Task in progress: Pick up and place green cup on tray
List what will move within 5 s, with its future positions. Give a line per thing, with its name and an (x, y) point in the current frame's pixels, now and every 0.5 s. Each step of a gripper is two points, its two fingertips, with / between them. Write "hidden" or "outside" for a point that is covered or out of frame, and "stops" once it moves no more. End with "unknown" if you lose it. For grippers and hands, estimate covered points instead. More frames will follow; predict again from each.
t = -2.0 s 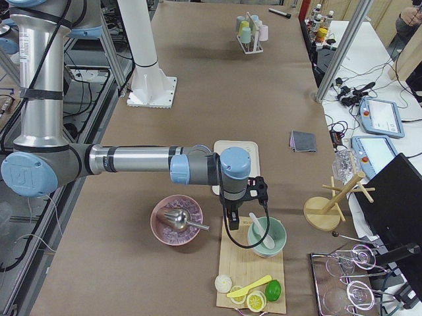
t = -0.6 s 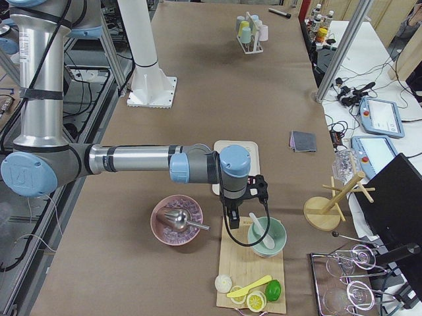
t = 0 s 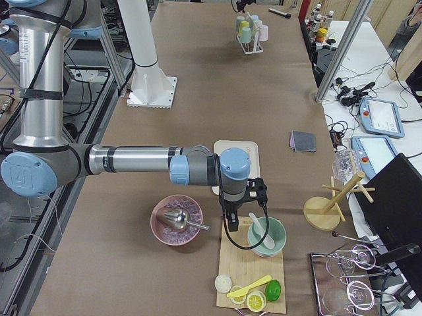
robot's left gripper: (253, 7)/(243, 15) (246, 22)/(234, 29) (243, 27)/(230, 32) (245, 26)/(233, 30) (246, 35)/(235, 36) (250, 36)/(239, 35) (252, 37)/(242, 36) (254, 38)/(244, 37) (254, 36)/(244, 35) stops
robot's right gripper: (228, 204)/(232, 228) (233, 198)/(234, 221) (236, 183)/(237, 204) (233, 182)/(235, 201) (232, 187)/(235, 205) (231, 187)/(235, 204) (232, 186)/(234, 203) (232, 190)/(233, 201) (232, 191)/(233, 200) stops

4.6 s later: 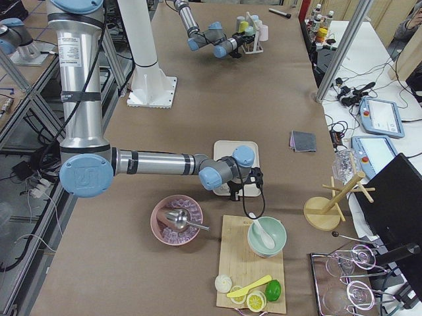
light green cup: (249, 33) (249, 33) (249, 33) (249, 34) (249, 34) (248, 34) (248, 34) (247, 28) (245, 23) (243, 20) (236, 31)
cream rectangular tray: (237, 168) (236, 166) (234, 165) (243, 155) (255, 142) (261, 124) (264, 104) (255, 99) (245, 95) (240, 92) (240, 93)
robot's left gripper: (254, 38)/(244, 35) (255, 38)/(246, 34) (255, 38)/(246, 34) (255, 39)/(246, 34) (254, 40)/(246, 34) (255, 39)/(247, 34) (254, 38)/(246, 34) (254, 37)/(247, 33) (253, 30)/(246, 27) (248, 21)/(240, 20) (238, 31)/(231, 37)
robot's right gripper: (232, 193)/(233, 200) (231, 195)/(232, 199) (232, 194)/(233, 195) (239, 185)/(239, 186) (250, 169)/(250, 171) (264, 145)/(264, 146) (259, 124)/(259, 125) (248, 110)/(248, 111) (238, 109)/(238, 110) stops

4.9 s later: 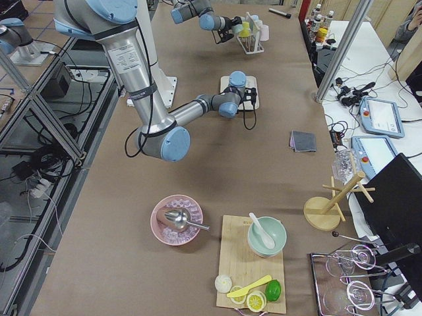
light green cup: (237, 27) (233, 41) (228, 54) (226, 67) (235, 72) (245, 78) (249, 79) (247, 83) (243, 86) (242, 84) (240, 82)
robot's left gripper: (241, 25)/(233, 30) (235, 46)/(229, 55) (229, 57)/(225, 66) (227, 70)/(222, 77) (232, 79)/(227, 85) (245, 81)/(243, 88) (252, 82)/(252, 88) (249, 86)/(249, 92) (245, 89)/(245, 95) (243, 87)/(243, 94) (242, 82)/(243, 90)
robot's right gripper: (236, 110)/(236, 111) (237, 111)/(237, 112) (239, 105)/(239, 115) (251, 102)/(251, 117) (244, 99)/(244, 115) (241, 116)/(244, 132) (231, 152)/(242, 168) (227, 183)/(238, 202) (226, 196)/(234, 217) (224, 199)/(231, 222) (226, 200)/(233, 223)

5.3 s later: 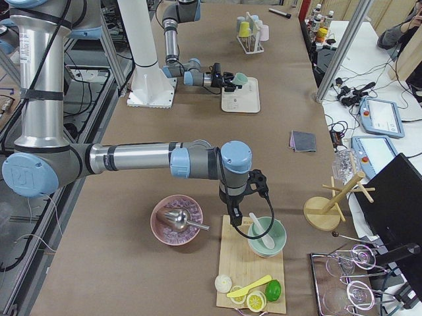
robot's left gripper: (241, 81)/(242, 88) (240, 81)/(242, 89) (242, 82)/(243, 90) (242, 83)/(244, 90) (242, 84)/(243, 91) (240, 85)/(241, 92) (237, 84)/(238, 94) (236, 82)/(237, 91) (238, 72)/(240, 82) (246, 59)/(245, 68) (257, 46)/(252, 54)

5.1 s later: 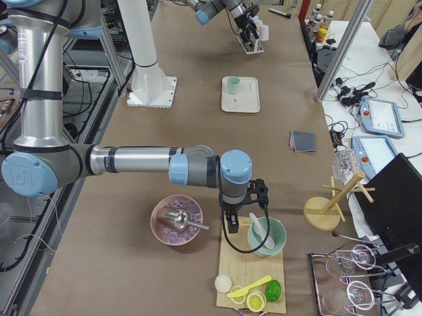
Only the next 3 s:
robot's left gripper: (257, 41)/(252, 49) (257, 16)/(254, 24) (246, 1)/(244, 6) outside/(237, 2) outside stops
robot's right gripper: (228, 205)/(232, 229) (239, 206)/(242, 230) stops

